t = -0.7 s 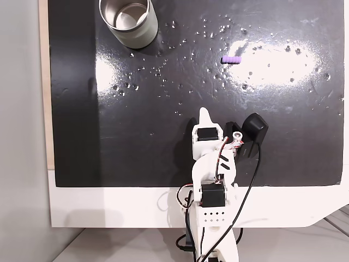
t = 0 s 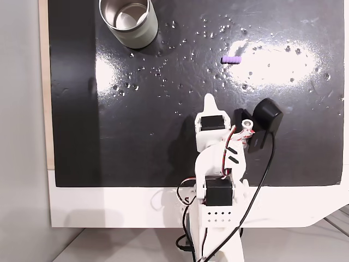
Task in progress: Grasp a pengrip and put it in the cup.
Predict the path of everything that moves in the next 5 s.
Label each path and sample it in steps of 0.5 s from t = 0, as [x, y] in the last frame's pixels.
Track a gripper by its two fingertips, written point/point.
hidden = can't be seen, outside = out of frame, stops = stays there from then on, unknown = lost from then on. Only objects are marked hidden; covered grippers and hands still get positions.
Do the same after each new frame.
purple pen grip: [231, 60] hidden hidden hidden hidden hidden hidden [231, 62] hidden [231, 32] hidden
gripper: [210, 101]/[210, 100] [228, 64]/[228, 63] [235, 60]/[235, 59] [234, 61]/[235, 57] [234, 63]/[241, 46] [233, 65]/[240, 49] [232, 69]/[237, 55] [232, 69]/[233, 68] [236, 56]/[236, 56] [226, 34]/[227, 34] [190, 0]/outside

